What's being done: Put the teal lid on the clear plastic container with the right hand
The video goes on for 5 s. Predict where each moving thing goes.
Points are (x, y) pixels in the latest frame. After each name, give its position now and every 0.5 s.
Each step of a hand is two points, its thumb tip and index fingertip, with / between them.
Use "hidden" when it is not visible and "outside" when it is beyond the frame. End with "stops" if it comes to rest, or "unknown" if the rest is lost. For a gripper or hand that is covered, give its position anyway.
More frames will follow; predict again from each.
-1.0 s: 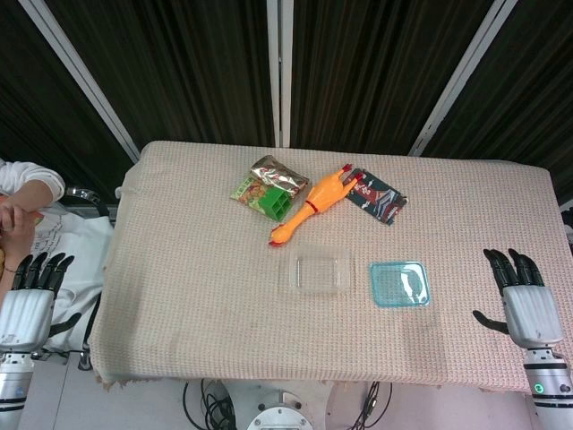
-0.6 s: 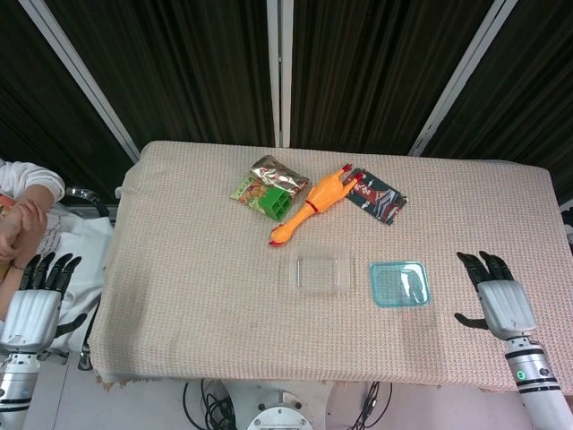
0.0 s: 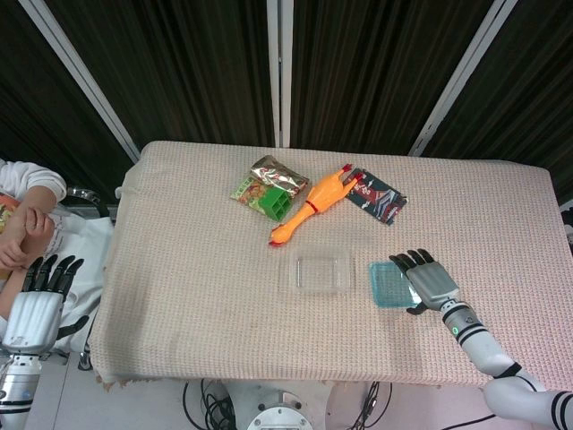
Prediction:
teal lid: (399, 284) (399, 284) (400, 283) (375, 275) (333, 267) (323, 266) (321, 268) stops
right robot hand: (406, 310)/(389, 256) (405, 308)/(389, 255) (404, 308)/(391, 252) (378, 302)/(366, 243) (337, 293)/(324, 236) (326, 292)/(315, 235) (324, 293)/(312, 237) (322, 294)/(308, 239) (322, 295)/(306, 241) (323, 308)/(300, 254) (321, 331)/(290, 279)

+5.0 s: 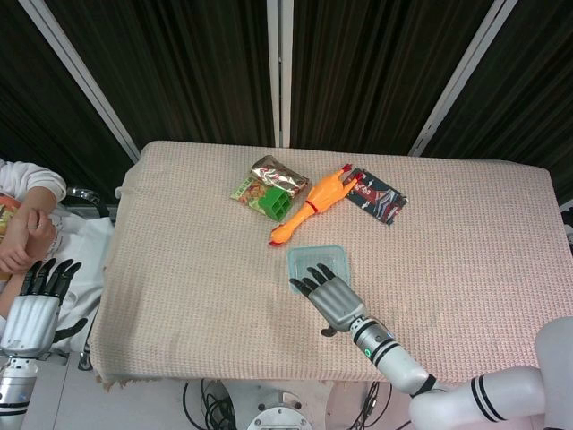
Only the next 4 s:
right robot hand: (321, 331)/(290, 279) (322, 333)/(290, 282) (322, 324)/(293, 271) (317, 306)/(290, 253) (314, 300)/(289, 247) (331, 297)/(310, 243) (343, 297)/(324, 243) (342, 299)/(324, 245) (382, 292)/(375, 231)

